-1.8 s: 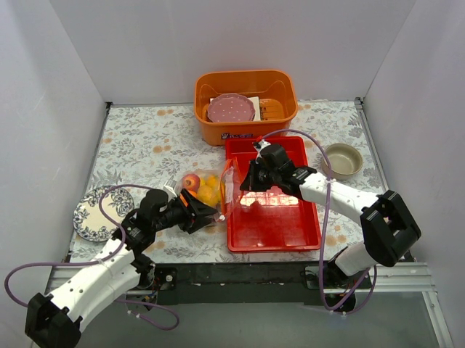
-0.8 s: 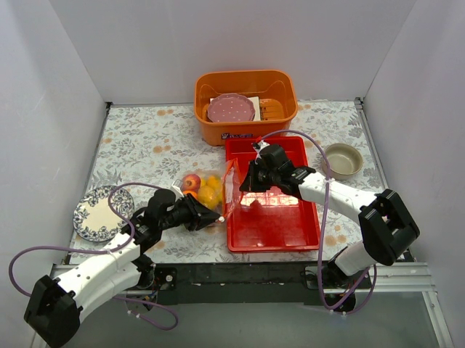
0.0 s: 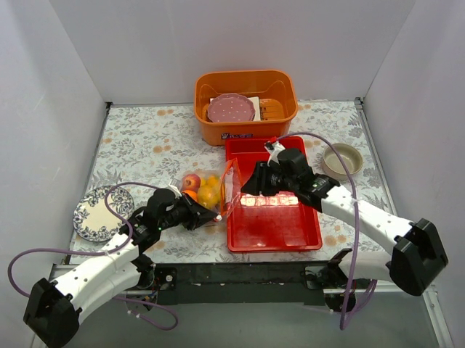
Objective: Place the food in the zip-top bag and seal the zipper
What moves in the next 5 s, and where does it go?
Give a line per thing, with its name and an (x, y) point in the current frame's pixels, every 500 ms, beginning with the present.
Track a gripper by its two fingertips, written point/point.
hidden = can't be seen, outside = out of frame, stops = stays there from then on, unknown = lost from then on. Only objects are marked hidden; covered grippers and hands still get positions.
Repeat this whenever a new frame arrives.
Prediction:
robot's right gripper: (241, 190)/(249, 190) (229, 212)/(234, 212) (238, 196)/(246, 194) (233, 200)/(252, 196) (221, 213)/(233, 213) (215, 213)/(221, 215) (213, 212)/(217, 214) stops

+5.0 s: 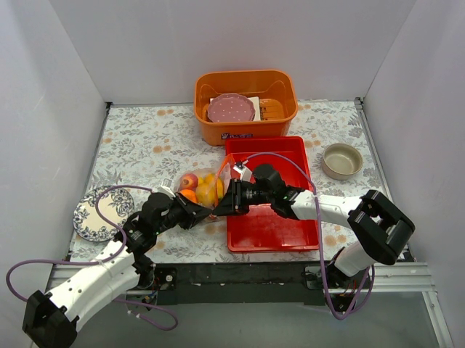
robot's right gripper: (212, 212)/(215, 213) (212, 214)/(213, 214) (214, 212)/(214, 212) (214, 211)/(214, 211) (215, 211)/(215, 211) (215, 211)/(215, 211) (216, 209)/(216, 209) (217, 208)/(217, 208) (216, 207)/(216, 207) (216, 206)/(216, 206) (219, 204)/(219, 204)

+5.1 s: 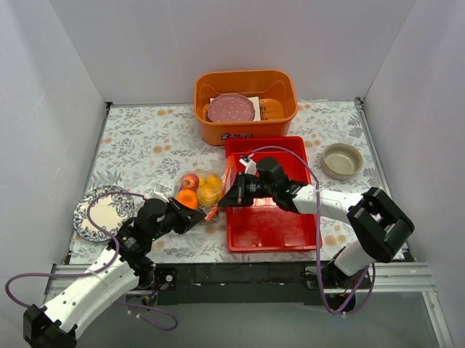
robot's left gripper: (204, 214)/(204, 213) (203, 215)/(204, 214) (201, 215)/(201, 214) (194, 219)/(195, 218) (192, 223)/(197, 216) (200, 224)/(209, 211) (209, 215)/(211, 212) (209, 216)/(210, 215) (206, 217)/(207, 216) stops

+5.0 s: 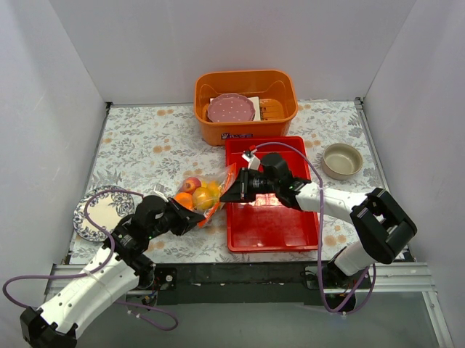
robot's left gripper: (203, 218)/(204, 217) (203, 216)/(203, 216) (202, 216)/(203, 215) (202, 216)/(202, 216) (201, 216)/(201, 216) (195, 220)/(196, 219) (193, 220)/(193, 220) (203, 216)/(203, 215) (220, 204)/(220, 203) (210, 197)/(227, 193) (202, 174)/(226, 174)
robot's right gripper: (221, 198)/(221, 198) (223, 194)/(223, 194) (226, 188)/(226, 188) (231, 183)/(231, 183) (235, 177)/(235, 177) (239, 170)/(239, 170) (238, 162)/(244, 167) (258, 155)/(271, 159) (266, 175)/(280, 179) (277, 175)/(294, 179) (291, 177)/(310, 181)

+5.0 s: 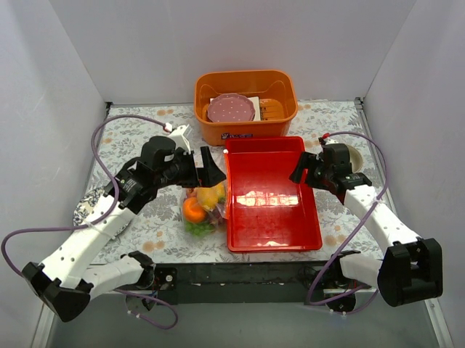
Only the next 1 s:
robot's left gripper: (202, 176)/(226, 176) (160, 142)/(182, 132) (160, 150)/(181, 140)
robot's right gripper: (291, 177)/(309, 181) (303, 173)/(323, 178) (311, 168)/(332, 173)

